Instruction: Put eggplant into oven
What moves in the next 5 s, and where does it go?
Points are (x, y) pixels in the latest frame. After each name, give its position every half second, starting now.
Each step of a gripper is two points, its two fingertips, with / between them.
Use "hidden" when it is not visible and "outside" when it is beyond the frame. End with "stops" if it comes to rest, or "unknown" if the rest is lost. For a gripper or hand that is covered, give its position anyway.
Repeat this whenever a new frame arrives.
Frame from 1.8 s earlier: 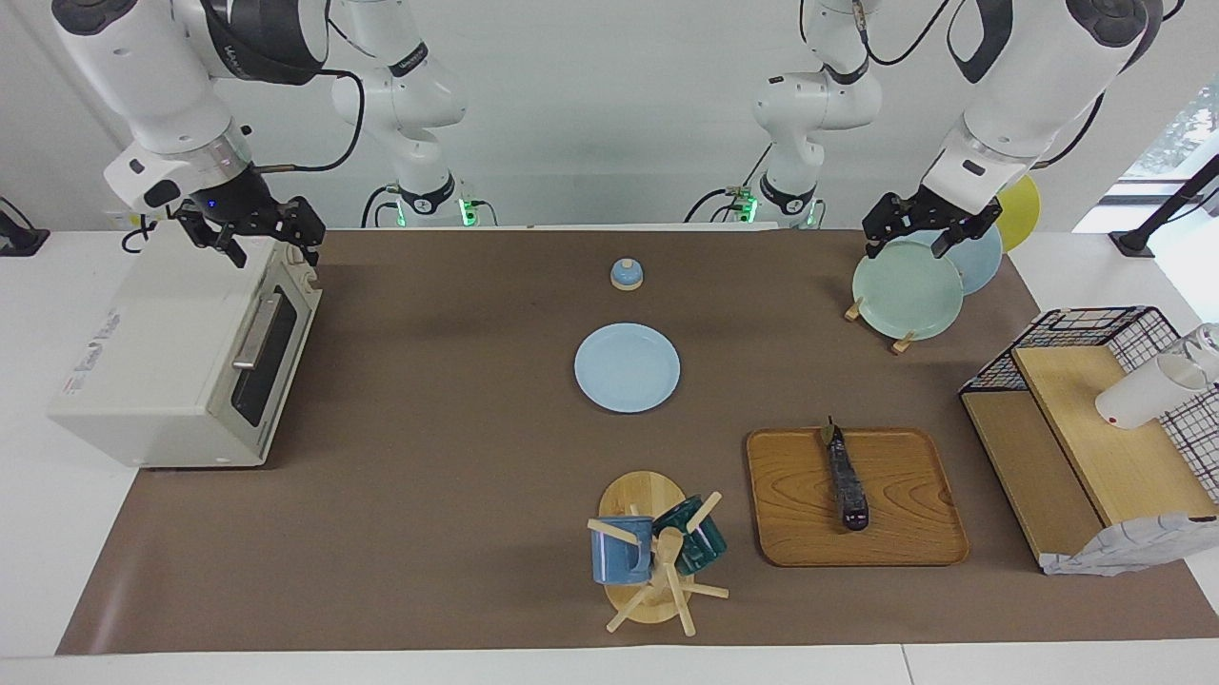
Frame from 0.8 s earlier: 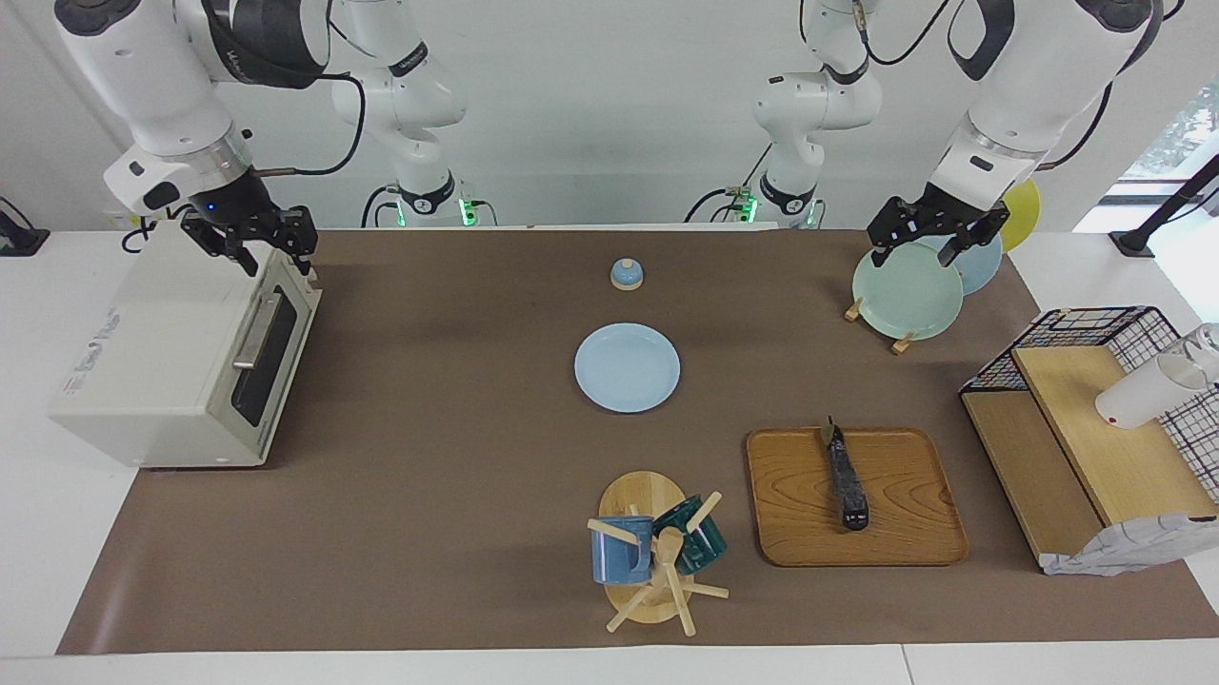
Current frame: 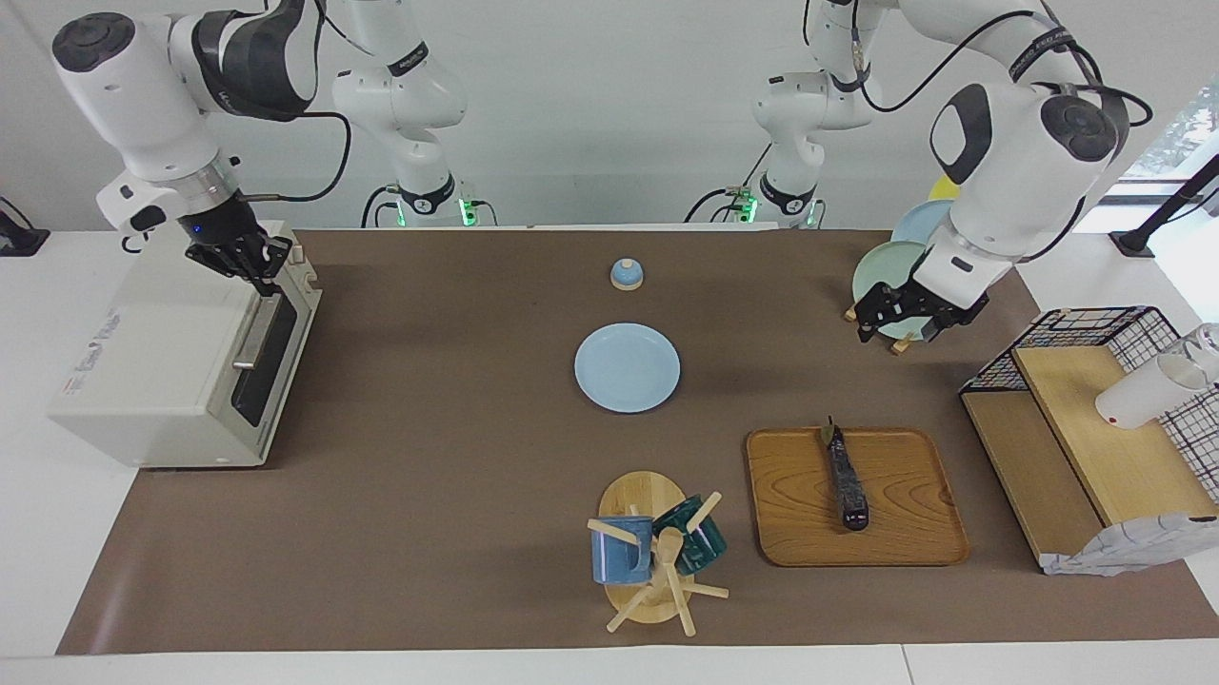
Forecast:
dark purple eggplant: (848, 479) (848, 479) (848, 479) (848, 479) (848, 479) (846, 478) (797, 415) (700, 367) (654, 355) (640, 365) (640, 365)
oven door with glass window: (269, 358) (269, 358) (269, 358) (269, 358) (271, 356) (280, 356) (299, 360) (317, 370) (324, 377) (330, 384) (331, 384)
robot's left gripper: (867, 338)/(925, 337) (845, 404)/(899, 407) (827, 437)/(879, 440) (811, 449)/(862, 453) (817, 452)/(855, 455) (830, 453)/(846, 454) (791, 386)/(808, 386) (691, 338)/(707, 338) (635, 334)/(650, 334) (624, 333)/(669, 334) (701, 363)/(752, 364)
robot's right gripper: (267, 292)/(268, 292) (257, 311)/(258, 311) (252, 317)/(252, 317) (252, 321)/(252, 321) (265, 324)/(266, 324) (287, 328)/(288, 328) (337, 348)/(337, 348) (366, 366)/(366, 366) (377, 376)/(378, 376) (386, 385)/(387, 385) (434, 381)/(435, 381)

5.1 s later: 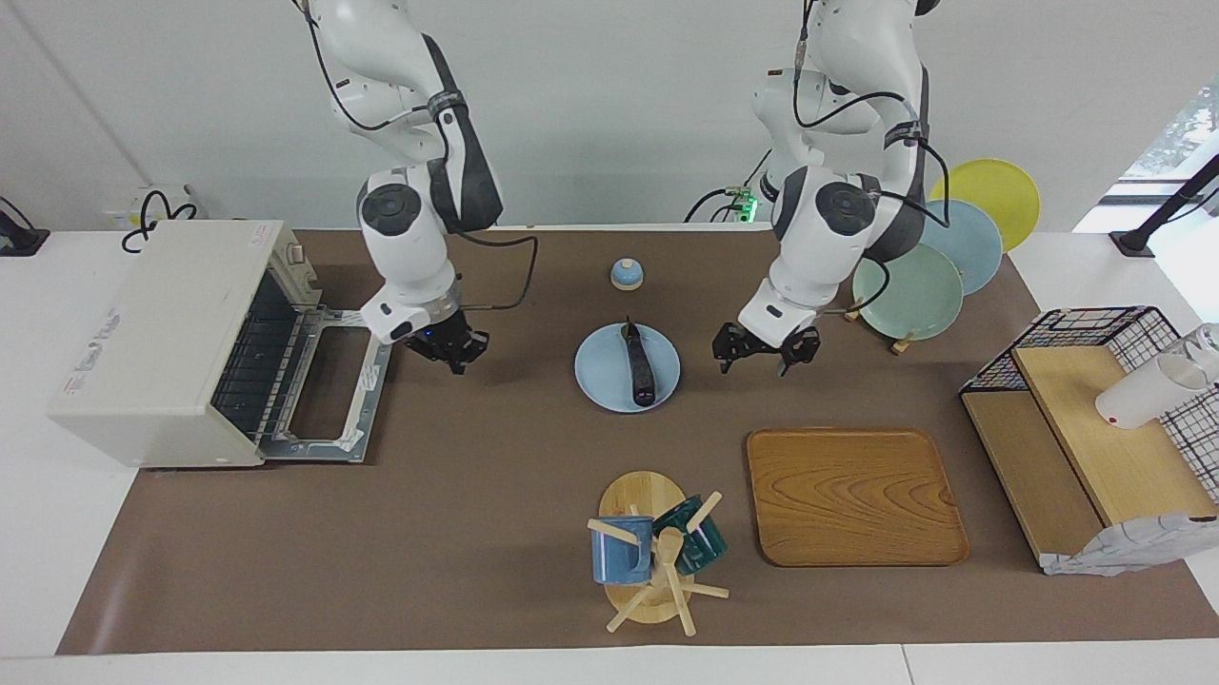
dark purple eggplant: (640, 365) (640, 365) (640, 365) (640, 365) (634, 364) (584, 353) (493, 333) (401, 332) (336, 372) (288, 380) (266, 372)
light blue plate: (627, 367) (627, 367) (627, 367) (627, 367) (624, 366) (598, 354) (508, 335) (417, 333) (338, 357) (288, 365) (269, 359)
robot's left gripper: (729, 370)/(780, 372) (825, 367)/(879, 370) (861, 322)/(918, 323) (875, 270)/(934, 269) (870, 268)/(929, 267) (869, 262)/(927, 262) (891, 250)/(952, 248) stops
robot's right gripper: (460, 370)/(464, 370) (612, 317)/(627, 317) (666, 337)/(684, 336) (661, 352)/(682, 350) (662, 354)/(674, 353) (651, 348)/(652, 348) (569, 333)/(570, 333) (469, 337)/(470, 338) (396, 358)/(397, 358) (343, 360)/(345, 360) (322, 353)/(324, 353)

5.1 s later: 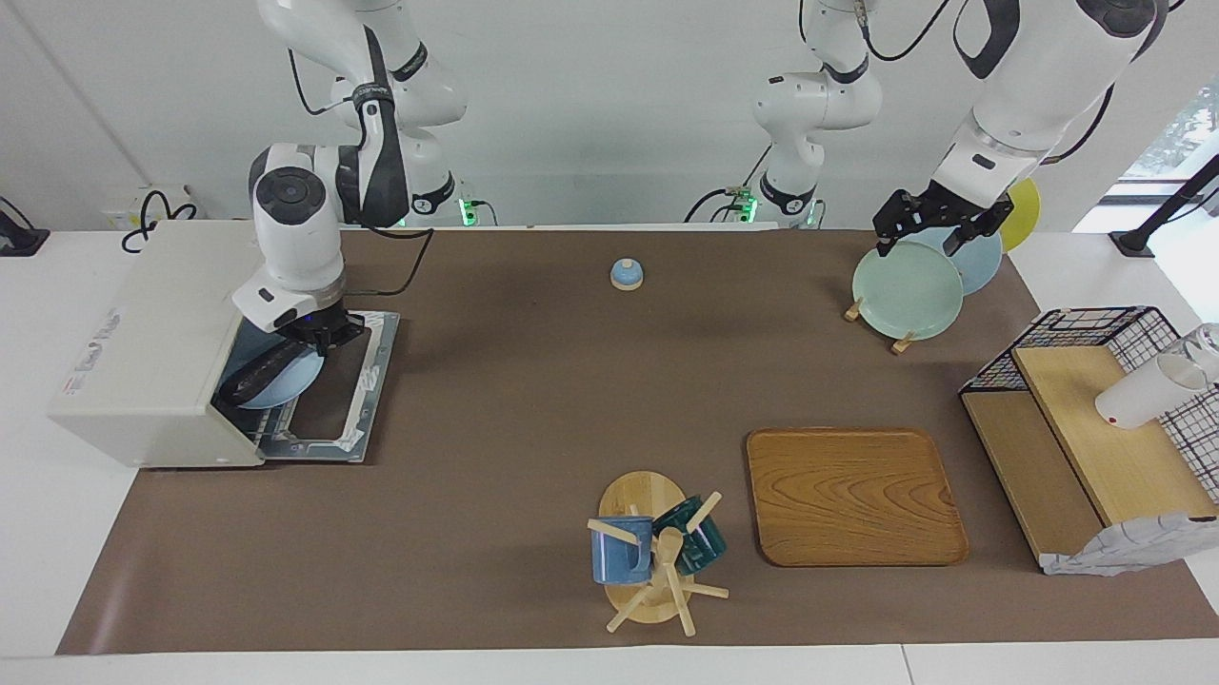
dark purple eggplant: (263, 371) (265, 369) (276, 371) (276, 371) (276, 371) (276, 371) (275, 371) (262, 368) (247, 365) (232, 365) hidden
light blue plate: (267, 358) (267, 356) (276, 358) (276, 358) (274, 358) (274, 358) (273, 357) (262, 355) (247, 352) (228, 352) (219, 352)
oven door with glass window: (331, 384) (331, 384) (331, 384) (331, 384) (331, 384) (331, 384) (331, 383) (321, 374) (300, 361) (278, 356) (269, 358)
robot's right gripper: (322, 353)/(324, 353) (326, 352)/(328, 352) (323, 349)/(330, 349) (358, 360)/(359, 360) (384, 398)/(384, 398) (385, 399)/(385, 399) (383, 397)/(383, 397) (369, 381)/(369, 381) (325, 358)/(325, 358) (275, 339)/(276, 338) (263, 303)/(264, 303)

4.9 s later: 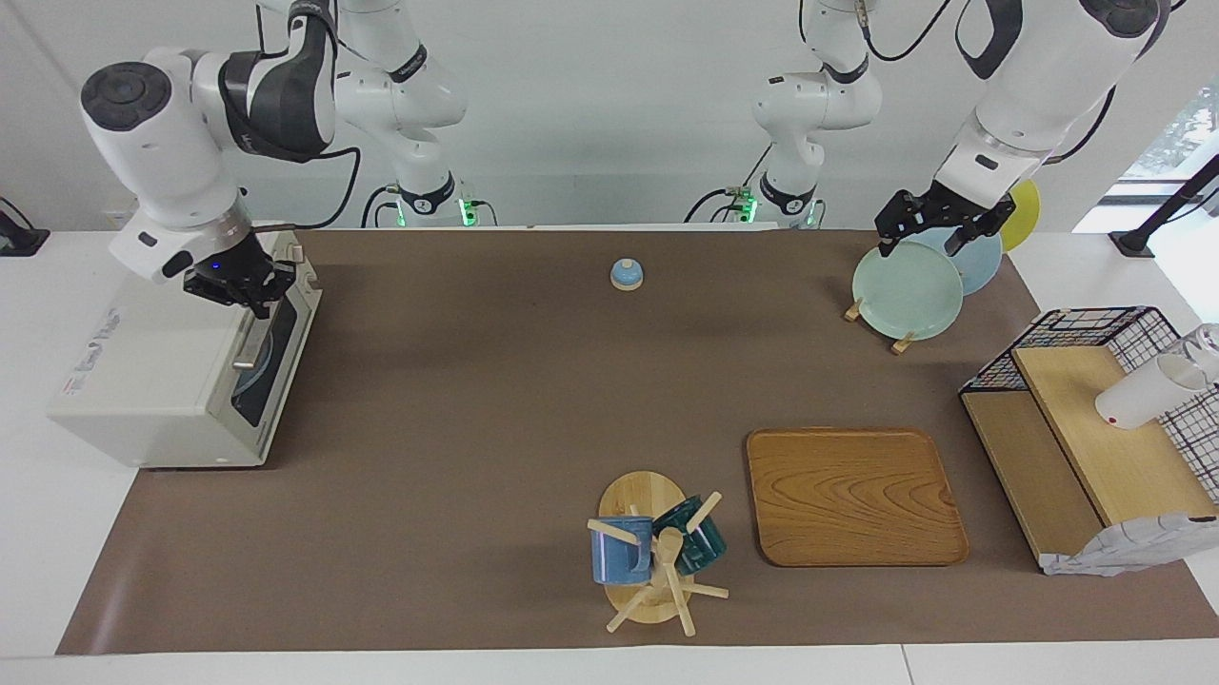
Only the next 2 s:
robot's right gripper: (262, 315)/(263, 315) (251, 288)/(279, 285) (223, 268)/(296, 262) (259, 272)/(331, 267) (245, 264)/(317, 262)

